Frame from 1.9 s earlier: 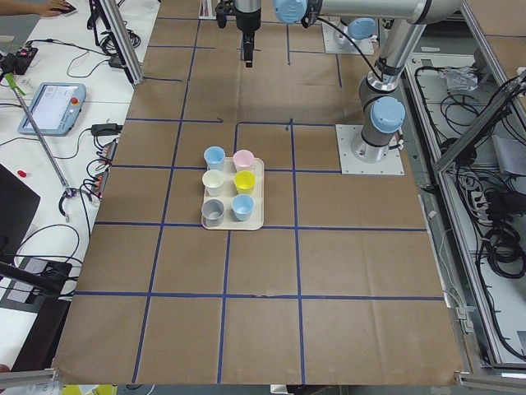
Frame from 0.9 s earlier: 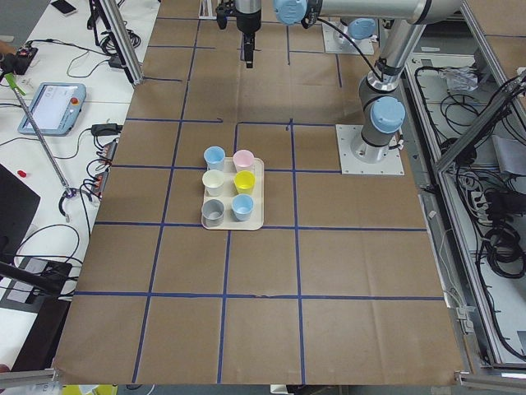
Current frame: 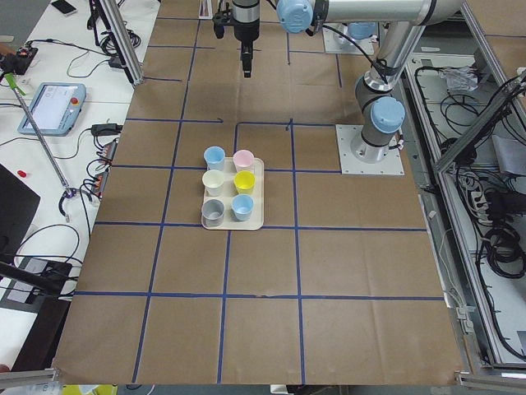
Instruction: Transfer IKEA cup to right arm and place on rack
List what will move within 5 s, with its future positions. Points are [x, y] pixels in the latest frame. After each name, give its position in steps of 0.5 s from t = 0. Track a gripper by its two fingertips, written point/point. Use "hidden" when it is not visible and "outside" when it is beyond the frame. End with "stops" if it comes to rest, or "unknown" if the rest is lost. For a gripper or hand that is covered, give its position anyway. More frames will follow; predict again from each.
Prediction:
robot's left gripper: [248, 78]/[248, 61] [241, 100]/[243, 82] [228, 113]/[231, 94] [222, 123]/[225, 104] [214, 134]/[216, 115] [212, 141]/[212, 122] [211, 147]/[212, 128] [215, 154]/[217, 136] [218, 157]/[220, 139] [216, 157]/[219, 143] [216, 152]/[217, 150]

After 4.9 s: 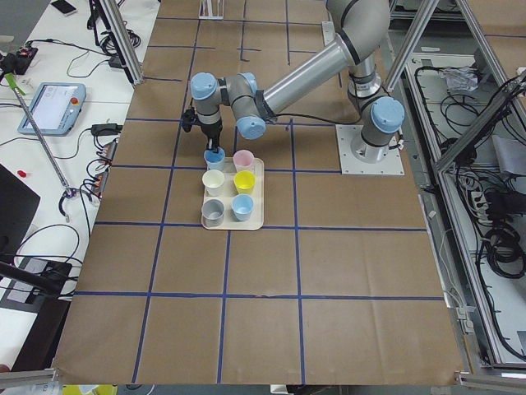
light blue cup: [215, 159] [210, 149] [206, 138] [202, 126] [196, 109] [190, 93] [188, 74] [185, 54] [187, 36] [196, 23] [208, 17]
robot's left gripper: [216, 154]/[217, 148] [214, 149]/[214, 148] [208, 136]/[208, 136] [207, 114]/[207, 114] [203, 95]/[203, 94] [193, 83]/[194, 83] [188, 62]/[188, 61] [188, 42]/[189, 41] [194, 35]/[195, 34] [204, 20]/[205, 20] [218, 18]/[218, 18]

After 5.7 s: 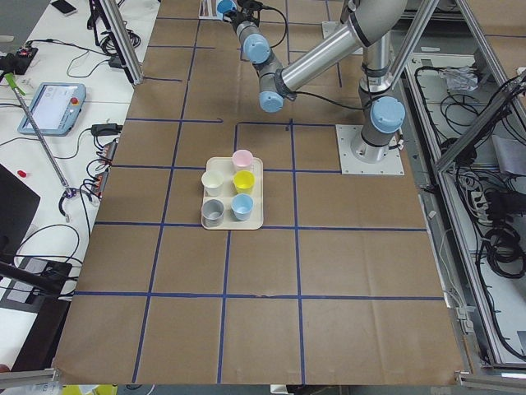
robot's right gripper: outside outside outside/[236, 1] outside/[235, 2] outside/[234, 7] outside/[233, 10] outside/[230, 7] outside/[227, 13] outside/[225, 19] stops

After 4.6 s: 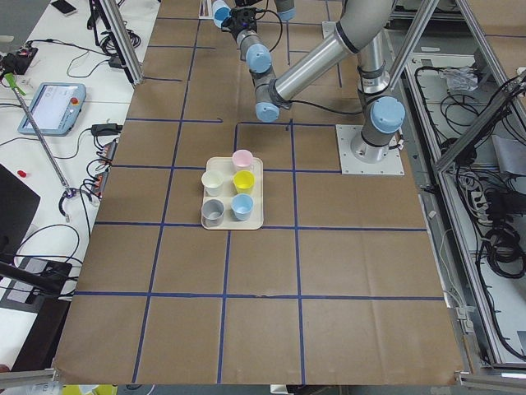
robot's left gripper: [231, 14]/[232, 14] [231, 13]/[232, 13] [231, 13]/[232, 13] [231, 13]/[232, 13] [231, 13]/[232, 13] [230, 12]/[233, 12] [228, 12]/[235, 11] [222, 12]/[243, 8] [218, 16]/[240, 10] [208, 31]/[228, 20] [200, 42]/[216, 24]
robot's right gripper: outside/[223, 20] outside/[222, 19] outside/[221, 19] outside/[220, 21] [212, 2]/[219, 21] [212, 4]/[218, 21] [212, 4]/[217, 20] [212, 4]/[217, 20] [212, 5]/[217, 20] [208, 3]/[214, 17] outside/[207, 2]

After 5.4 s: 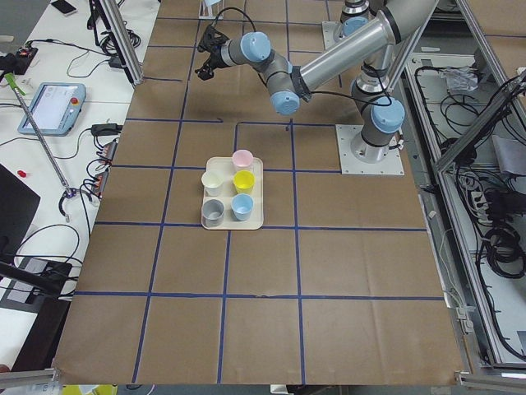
robot's left gripper: [197, 72]/[206, 51] [209, 92]/[212, 71] [224, 91]/[221, 71] [235, 77]/[231, 58] [239, 71]/[235, 54] [239, 71]/[237, 55] [241, 70]/[240, 53] stops

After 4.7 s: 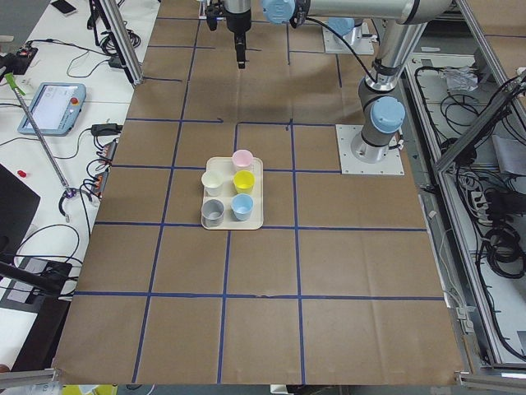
robot's left gripper: [242, 69]/[241, 52] [242, 69]/[241, 52] [241, 69]/[242, 53] [238, 77]/[240, 59] [237, 97]/[239, 78] [238, 123]/[240, 103] [237, 137]/[237, 118] [235, 151]/[235, 132] [237, 161]/[236, 143] [237, 164]/[237, 145] [236, 161]/[236, 148]

